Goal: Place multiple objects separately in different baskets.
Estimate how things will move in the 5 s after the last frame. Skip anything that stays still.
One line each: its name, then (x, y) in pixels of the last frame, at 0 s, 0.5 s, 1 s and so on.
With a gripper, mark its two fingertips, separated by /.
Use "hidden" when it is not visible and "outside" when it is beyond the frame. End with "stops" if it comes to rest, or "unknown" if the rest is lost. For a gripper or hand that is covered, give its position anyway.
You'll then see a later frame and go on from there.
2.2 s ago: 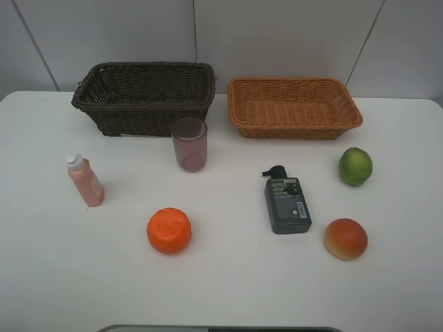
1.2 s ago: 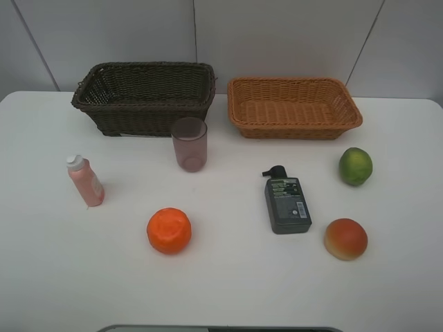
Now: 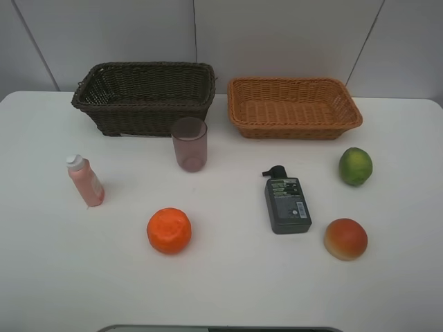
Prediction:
green lime: (356, 166) (356, 166) (356, 166) (356, 166) (356, 166) (356, 166) (356, 166) (355, 166) (354, 167) (356, 158) (363, 137)
black robot gripper: outside outside outside (341, 140)/(388, 147) (338, 140)/(385, 146) (334, 155)/(380, 159) (333, 161)/(376, 165) (333, 165)/(374, 167) (333, 169)/(372, 170) (336, 163)/(373, 162) (340, 145)/(380, 141)

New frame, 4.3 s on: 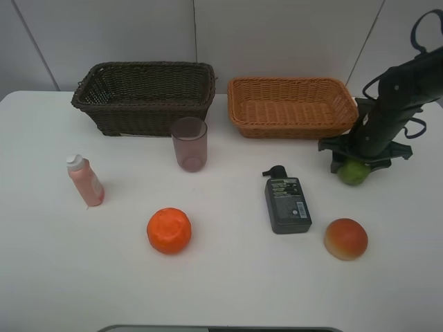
green lime: (354, 167) (360, 146) (366, 126) (337, 111) (298, 97) (281, 105) (277, 106) (280, 107) stops
black robot gripper: (334, 172)/(370, 171) (338, 153)/(377, 150) (343, 134)/(384, 129) (316, 119)/(354, 113) (279, 104)/(312, 99) (266, 109)/(297, 105) (262, 108)/(295, 106) (269, 91)/(308, 87) (305, 126)/(351, 122) (331, 192)/(383, 186) (313, 212)/(365, 211)

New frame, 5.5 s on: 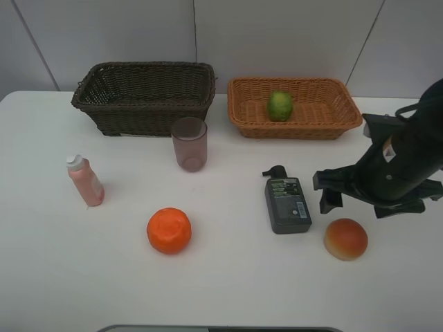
red-orange peach: (345, 239) (345, 239) (345, 239) (344, 239) (345, 235) (349, 220) (350, 195) (337, 131) (325, 104) (321, 101) (316, 102)
black robot gripper: (324, 212)/(379, 216) (325, 231)/(378, 237) (317, 240)/(369, 245) (321, 243)/(366, 246) (323, 240)/(367, 241) (326, 226)/(371, 223) (327, 204)/(372, 197) (315, 139)/(358, 132) (306, 110)/(343, 105) (303, 105)/(337, 104) (300, 107)/(333, 107)

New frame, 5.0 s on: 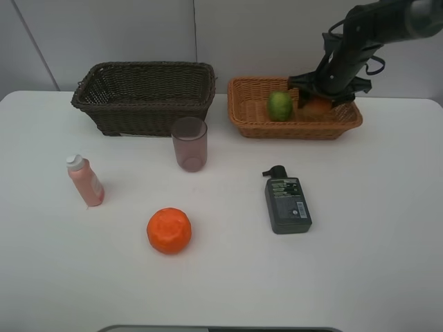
red-orange peach: (316, 102) (307, 96) (307, 95) hidden hidden (307, 95) stops
black robot gripper: (300, 107)/(332, 107) (298, 108)/(339, 108) (291, 120)/(339, 119) (268, 161)/(319, 158) (261, 183)/(313, 179) (260, 194)/(310, 191) (260, 208)/(310, 204) (263, 211)/(310, 207) (268, 212)/(310, 206) (270, 212)/(310, 206) (269, 205)/(310, 198)

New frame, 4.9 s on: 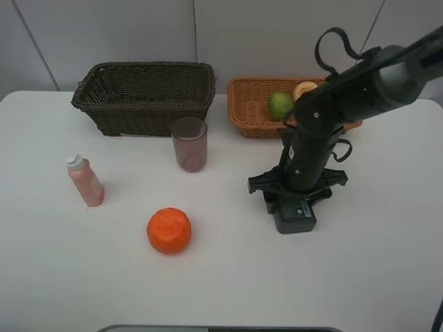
black pump bottle: (291, 201) (287, 155) (236, 90) (187, 28) (175, 33) (174, 51) (172, 68) (171, 78) (170, 84) (169, 90) (168, 93)
black robot gripper: (270, 212)/(310, 206) (264, 168)/(309, 156) (214, 98)/(259, 91) (165, 30)/(211, 29) (154, 36)/(195, 40) (153, 57)/(191, 60) (153, 78)/(187, 81) (158, 79)/(193, 81) (166, 71)/(204, 71) (174, 64)/(215, 62) (211, 78)/(255, 76)

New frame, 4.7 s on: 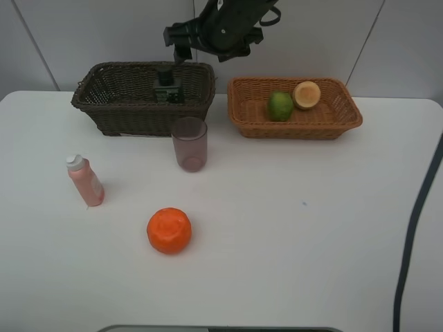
black robot gripper: (179, 64)/(221, 61) (237, 90)/(282, 87) (295, 116)/(344, 114) (389, 131)/(415, 130) outside outside outside outside outside outside outside

